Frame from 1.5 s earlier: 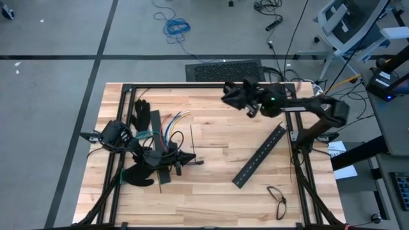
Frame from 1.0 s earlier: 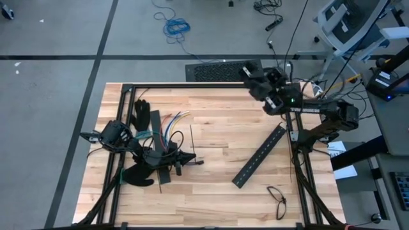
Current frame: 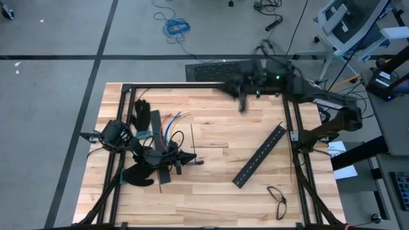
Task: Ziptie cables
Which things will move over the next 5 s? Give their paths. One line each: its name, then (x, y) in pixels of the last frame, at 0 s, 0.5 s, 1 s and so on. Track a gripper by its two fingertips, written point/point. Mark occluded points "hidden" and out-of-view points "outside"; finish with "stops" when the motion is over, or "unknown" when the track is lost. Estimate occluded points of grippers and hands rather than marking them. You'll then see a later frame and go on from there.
robot's right gripper: (214, 87)/(214, 87) (245, 116)/(245, 116) (219, 140)/(219, 139) (206, 147)/(204, 144) (199, 155)/(196, 152) (198, 161)/(195, 159) (199, 168)/(195, 165) (197, 166)/(196, 166) stops

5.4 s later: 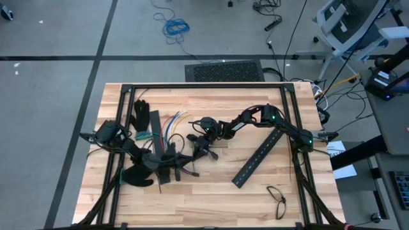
looped black zip tie: (194, 152) (194, 155) (203, 151) (212, 148) (212, 152) (213, 156) stops
robot's left gripper: (195, 158)/(195, 158) (195, 161)/(195, 161) (201, 155)/(201, 155) (210, 153)/(210, 155) (196, 148)/(197, 151) (180, 148)/(180, 153) (179, 146)/(178, 152) (178, 143)/(179, 148) (177, 140)/(177, 145) (174, 139)/(174, 144) (172, 140)/(171, 145)
robot's right gripper: (195, 158)/(195, 157) (204, 147)/(204, 146) (234, 138)/(234, 137) (225, 140)/(227, 134) (224, 143)/(228, 139) (227, 164)/(231, 161) (222, 147)/(227, 144) (222, 141)/(227, 141) (217, 140)/(222, 140) (219, 135)/(223, 133) (224, 139)/(224, 134)

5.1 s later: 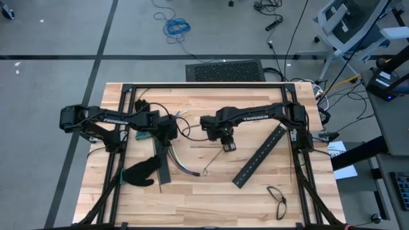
looped black zip tie: (213, 158) (214, 158) (212, 146) (217, 146) (221, 146) (224, 146) (225, 141) (225, 135) (227, 136) (231, 138) (230, 140)
multicolored cable bundle: (175, 144) (175, 144) (175, 144) (175, 144) (175, 144) (175, 144) (175, 144) (175, 144) (173, 142) (169, 137) (166, 134)
plain dark flat panel: (160, 147) (160, 147) (160, 147) (160, 147) (160, 147) (160, 147) (160, 147) (160, 147) (159, 145) (155, 142) (153, 139)
straight black zip tie: (158, 171) (158, 171) (158, 171) (158, 171) (158, 171) (158, 171) (158, 171) (158, 171) (156, 169) (152, 167) (149, 165)
robot's left gripper: (172, 140)/(171, 145) (172, 138)/(173, 143) (171, 134)/(172, 139) (174, 126)/(175, 131) (172, 138)/(172, 143) (173, 152)/(171, 158) (180, 161)/(175, 170) (185, 161)/(181, 171) (186, 166)/(184, 170) (174, 159)/(174, 159) (174, 152)/(174, 152)
robot's right gripper: (227, 141)/(225, 136) (228, 146)/(226, 142) (228, 146)/(228, 146) (243, 136)/(243, 136) (240, 136)/(240, 136) (244, 138)/(244, 138) (244, 135)/(244, 135) (244, 131)/(244, 131) (246, 129)/(246, 129) (250, 128)/(250, 128) (243, 146)/(243, 146)

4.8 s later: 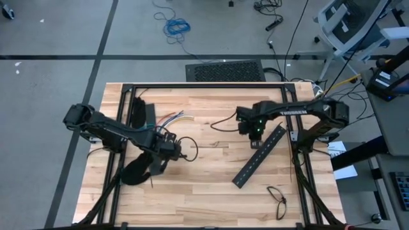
looped black zip tie: (233, 139) (225, 142) (216, 145) (214, 145) (213, 145) (209, 149) (206, 150) (205, 150) stops
robot's left gripper: (171, 155)/(171, 155) (174, 145)/(174, 145) (174, 148)/(174, 148) (172, 150)/(172, 150) (168, 151)/(167, 152) (166, 154)/(166, 154) stops
robot's right gripper: (251, 141)/(251, 141) (234, 151)/(234, 151) (226, 148)/(226, 148) (224, 146)/(224, 146) (227, 143)/(227, 143) (221, 146)/(221, 146) (220, 150)/(220, 150) (220, 150)/(220, 150) (222, 151)/(222, 151) (219, 150)/(219, 150) (220, 147)/(220, 147)

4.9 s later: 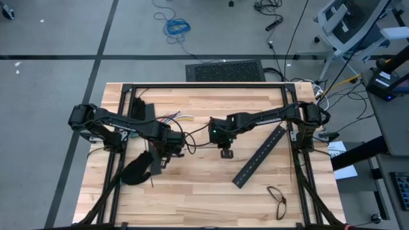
looped black zip tie: (204, 147) (204, 148) (204, 149) (205, 149) (206, 151) (206, 153) (208, 159) (209, 164) (207, 161) (205, 157) (204, 151)
robot's right gripper: (219, 147)/(219, 147) (222, 147)/(222, 147) (221, 148)/(221, 148) (220, 148)/(220, 148) (221, 151)/(221, 151) (219, 153)/(219, 153) (213, 158)/(213, 158) (227, 159)/(227, 159) (224, 156)/(224, 156) (223, 153)/(223, 153) (223, 150)/(223, 150)

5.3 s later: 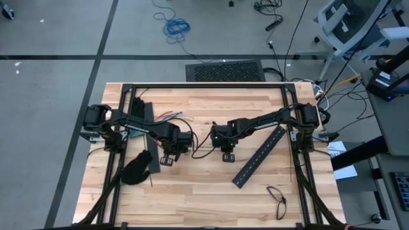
robot's right gripper: (223, 150)/(223, 150) (223, 149)/(223, 149) (223, 149)/(223, 149) (223, 147)/(223, 147) (222, 147)/(222, 147) (223, 146)/(223, 146) (223, 144)/(223, 144) (221, 142)/(221, 142) (221, 145)/(221, 145) (219, 146)/(219, 146) (214, 144)/(214, 144)

